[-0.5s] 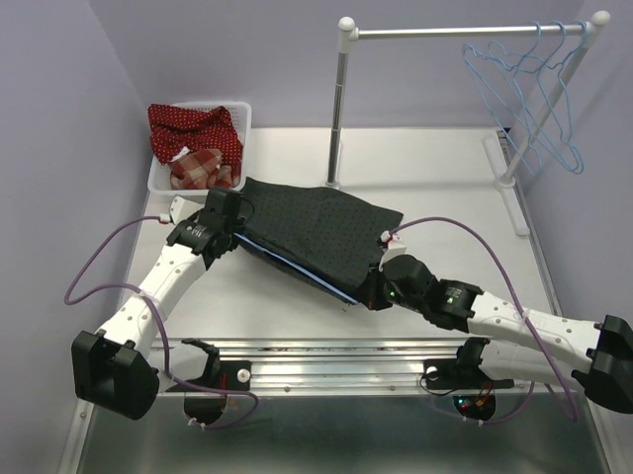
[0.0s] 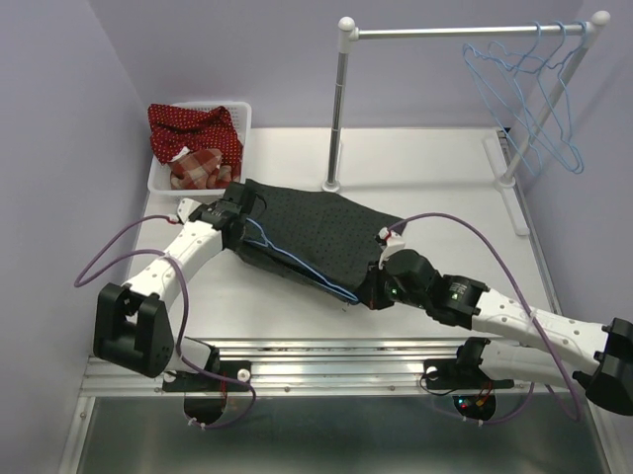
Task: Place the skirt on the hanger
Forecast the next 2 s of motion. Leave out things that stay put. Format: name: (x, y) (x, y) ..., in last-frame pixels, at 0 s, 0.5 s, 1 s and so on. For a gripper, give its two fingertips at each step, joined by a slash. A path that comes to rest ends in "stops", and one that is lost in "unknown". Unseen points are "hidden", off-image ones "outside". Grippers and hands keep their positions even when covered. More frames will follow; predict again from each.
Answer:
dark dotted skirt: (315, 240) (315, 243) (325, 267) (320, 267) (318, 262)
light blue wire hanger: (296, 265) (301, 267) (324, 299) (318, 310) (315, 312)
robot's left gripper: (231, 236)/(232, 234) (217, 236)/(218, 234) (186, 225)/(186, 225) (199, 211)/(202, 206) (208, 226)/(226, 198)
robot's right gripper: (354, 298)/(354, 298) (358, 299)/(358, 299) (381, 318)/(382, 318) (377, 316)/(384, 314) (380, 303)/(415, 303)

